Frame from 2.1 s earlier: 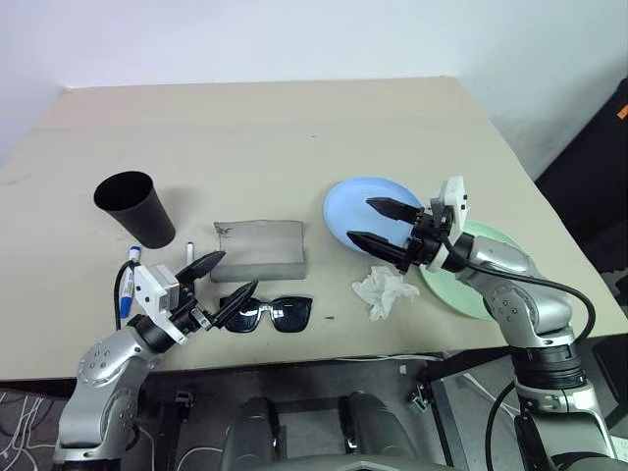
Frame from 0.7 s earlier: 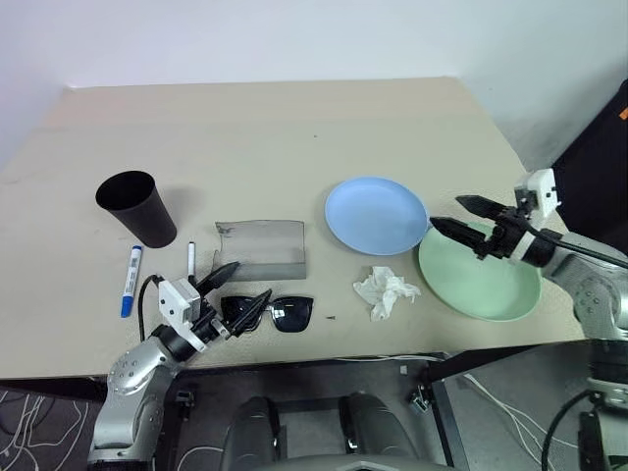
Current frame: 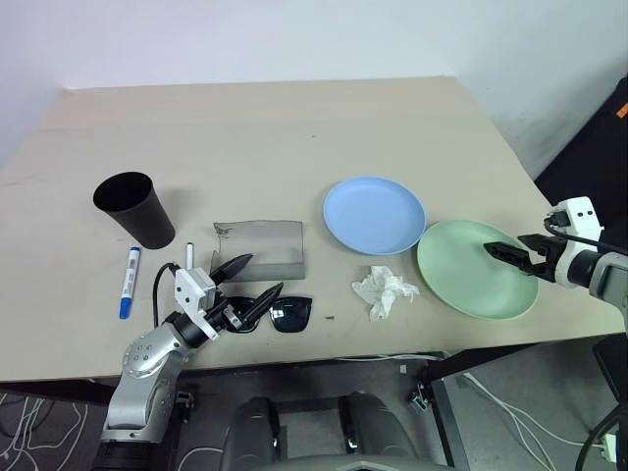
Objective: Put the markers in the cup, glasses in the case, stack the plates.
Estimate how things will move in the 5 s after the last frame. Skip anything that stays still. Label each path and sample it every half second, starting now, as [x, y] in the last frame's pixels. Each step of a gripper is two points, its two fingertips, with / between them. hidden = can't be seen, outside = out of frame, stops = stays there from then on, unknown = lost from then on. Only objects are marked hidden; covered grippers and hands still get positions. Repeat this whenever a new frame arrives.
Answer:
green plate: [478, 269] [478, 269] [477, 268] [488, 258] [462, 219] [410, 199] [383, 206] [376, 210] stops
left gripper: [253, 254]/[284, 283] [251, 252]/[282, 282] [253, 250]/[285, 280] [253, 250]/[285, 280] [251, 242]/[282, 271] [249, 241]/[281, 270] [247, 240]/[281, 268] [247, 238]/[281, 265] [245, 235]/[280, 262] [245, 233]/[280, 259] [244, 239]/[278, 265]
right gripper: [484, 245]/[517, 237] [498, 252]/[525, 247] [511, 248]/[520, 248] [529, 230]/[536, 231] [505, 188]/[512, 189] [449, 170]/[456, 171] [418, 180]/[426, 180] [403, 185]/[419, 178] [392, 190]/[414, 164] [370, 277]/[379, 240] [368, 304]/[378, 266]

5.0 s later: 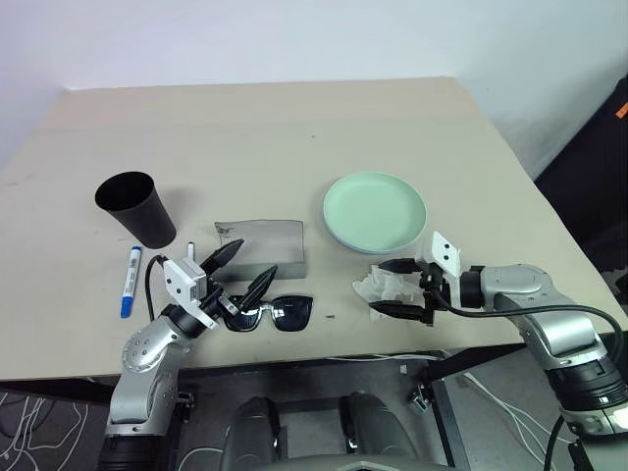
green plate: [375, 211] [375, 211] [375, 211] [375, 211] [375, 211] [375, 211] [375, 211] [375, 211] [371, 210] [364, 208] [359, 207]
crumpled white tissue: [385, 291] [381, 293] [372, 253] [364, 206] [354, 214] [350, 223] [350, 223] [350, 223] [346, 222] [340, 222] [336, 221]
black sunglasses: [266, 314] [266, 314] [266, 314] [266, 314] [266, 314] [266, 314] [266, 314] [266, 314] [262, 315] [257, 317] [253, 319]
gray glasses case: [258, 251] [258, 251] [258, 251] [258, 251] [258, 251] [258, 251] [258, 251] [258, 251] [254, 252] [246, 253] [242, 253]
white marker with blue cap: [129, 283] [129, 283] [129, 283] [129, 283] [129, 283] [129, 283] [129, 283] [129, 283] [124, 286] [117, 290] [111, 294]
thin white marker with black cap: [189, 270] [189, 270] [189, 270] [189, 270] [189, 270] [189, 270] [189, 270] [189, 270] [185, 272] [178, 275] [174, 277]
left gripper: [244, 239]/[278, 265] [242, 242]/[275, 268] [240, 238]/[275, 264] [237, 237]/[272, 261] [237, 231]/[273, 255] [225, 226]/[264, 250] [174, 236]/[218, 255] [148, 250]/[197, 261] [133, 265]/[183, 273] [133, 283]/[182, 295] [140, 302]/[187, 318]
right gripper: [368, 304]/[378, 266] [369, 290]/[372, 276] [365, 242]/[370, 238] [354, 197]/[359, 193] [332, 220]/[342, 204] [312, 253]/[326, 224] [291, 295]/[298, 262] [272, 313]/[272, 281] [262, 328]/[260, 292] [256, 333]/[252, 299] [255, 332]/[250, 302]

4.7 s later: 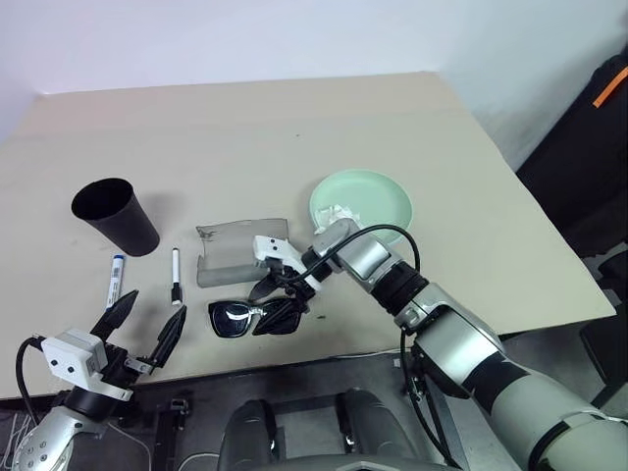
black sunglasses: [255, 318] [252, 319] [245, 324] [227, 270] [223, 247] [227, 251] [230, 259] [233, 260] [234, 260] [234, 260] hidden
gray glasses case: [243, 253] [240, 253] [237, 253] [234, 255] [234, 255] [234, 255] [234, 255] [234, 255] [234, 255] [234, 257] [236, 263]
white marker with blue cap: [114, 292] [110, 294] [107, 295] [103, 299] stops
left gripper: [137, 290]/[185, 305] [141, 309]/[187, 326] [143, 309]/[188, 326] [147, 314]/[190, 331] [150, 310]/[193, 327] [149, 299]/[194, 317] [151, 293]/[195, 311] [152, 289]/[197, 307] [153, 282]/[198, 299] stops
right gripper: [253, 333]/[249, 299] [256, 332]/[251, 304] [246, 322]/[245, 316] [228, 266]/[230, 260] [223, 247]/[225, 242] [226, 253]/[227, 248] [231, 271]/[230, 255] [217, 261]/[220, 232] [218, 212]/[222, 196] [233, 210]/[235, 205] [235, 243]/[236, 238]

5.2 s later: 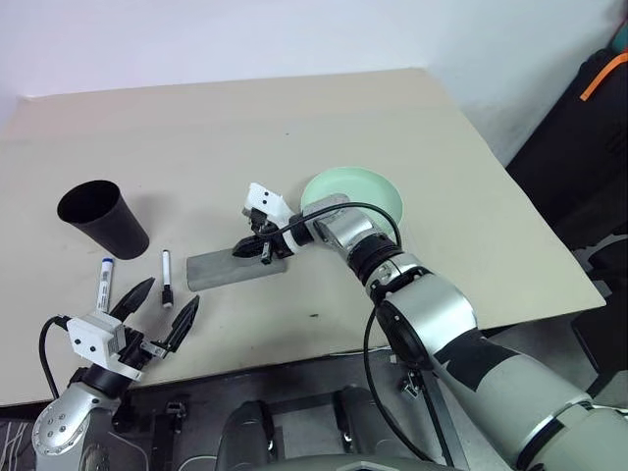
green plate: [353, 207] [353, 207] [353, 207] [353, 207] [353, 207] [359, 207] [359, 207] [360, 207] [364, 208] [367, 208] [369, 209]
crumpled white tissue: hidden hidden hidden [331, 222] [331, 222] [336, 221] [336, 221] [337, 221] [340, 221] [343, 222] [346, 222]
gray glasses case: [237, 266] [239, 265] [239, 264] [239, 264] [239, 264] [243, 262] [243, 262] [244, 262] [247, 262] [249, 261] [252, 261]
white marker with blue cap: [102, 299] [106, 294] [107, 293] [107, 293] [107, 293] [114, 288] [109, 290] [101, 269] [90, 212] [80, 155] [82, 137]
thin white marker with black cap: [166, 281] [168, 278] [170, 277] [170, 277] [170, 277] [175, 274] [175, 274] [176, 273] [178, 272] [181, 271] [183, 270]
left gripper: [154, 278]/[198, 295] [132, 272]/[182, 286] [72, 272]/[129, 269] [66, 285]/[121, 277] [69, 297]/[123, 291] [83, 292]/[135, 286] [97, 293]/[120, 288] [96, 271]/[107, 269] [86, 216]/[99, 214] [76, 161]/[91, 160] [79, 143]/[95, 142]
right gripper: [233, 254]/[234, 249] [237, 244]/[238, 239] [242, 249]/[243, 212] [243, 257]/[249, 217] [246, 251]/[255, 214] [249, 251]/[259, 216] [251, 252]/[263, 217] [254, 249]/[267, 216] [258, 243]/[272, 210] [261, 238]/[277, 204] [265, 234]/[281, 201]

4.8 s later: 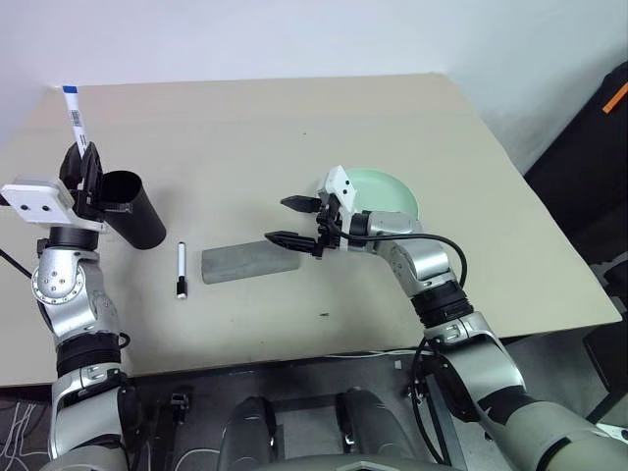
white marker with blue cap: [80, 137] [87, 136] [91, 136] [93, 136] [97, 130] [100, 133] hidden [149, 211] stops
left gripper: [77, 143]/[92, 142] [83, 143]/[98, 141] [87, 142]/[101, 141] [88, 143]/[103, 141] [93, 139]/[108, 137] [96, 142]/[111, 140] [82, 143]/[124, 145] [63, 150]/[124, 154] [41, 175]/[110, 179] [85, 224]/[148, 224] [144, 255]/[197, 252]
right gripper: [264, 235]/[280, 201] [266, 233]/[282, 200] [267, 232]/[284, 199] [266, 232]/[284, 199] [266, 233]/[284, 200] [266, 233]/[284, 200] [268, 234]/[285, 200] [268, 234]/[286, 201] [269, 231]/[286, 199] [277, 228]/[289, 192] [286, 225]/[293, 183]

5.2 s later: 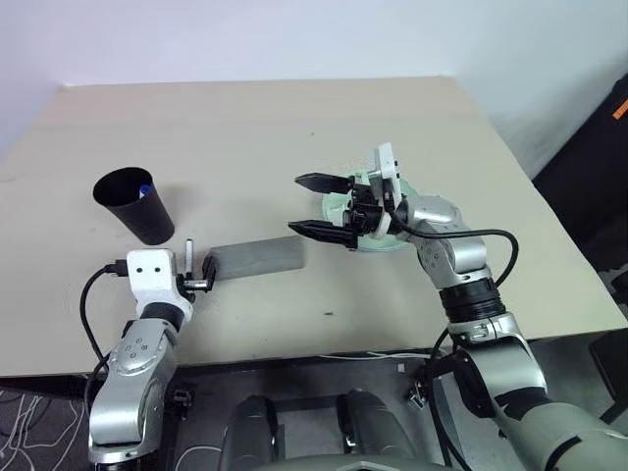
thin white marker with black cap: [188, 267] [188, 267] [181, 273] [176, 275] [170, 277] [163, 268] [146, 215] [129, 162] [86, 128] [71, 126] [95, 144]
left gripper: [160, 258]/[210, 255] [162, 259]/[210, 255] [152, 267]/[201, 262] [154, 270]/[190, 267] [158, 274]/[178, 271] [158, 264]/[168, 263] [140, 213]/[152, 212] [122, 161]/[136, 161] [79, 128]/[94, 128] [65, 124]/[77, 124] [88, 140]/[101, 140]
right gripper: [287, 225]/[294, 180] [292, 202]/[303, 155] [291, 215]/[300, 164] [290, 213]/[302, 163] [289, 211]/[302, 162] stops

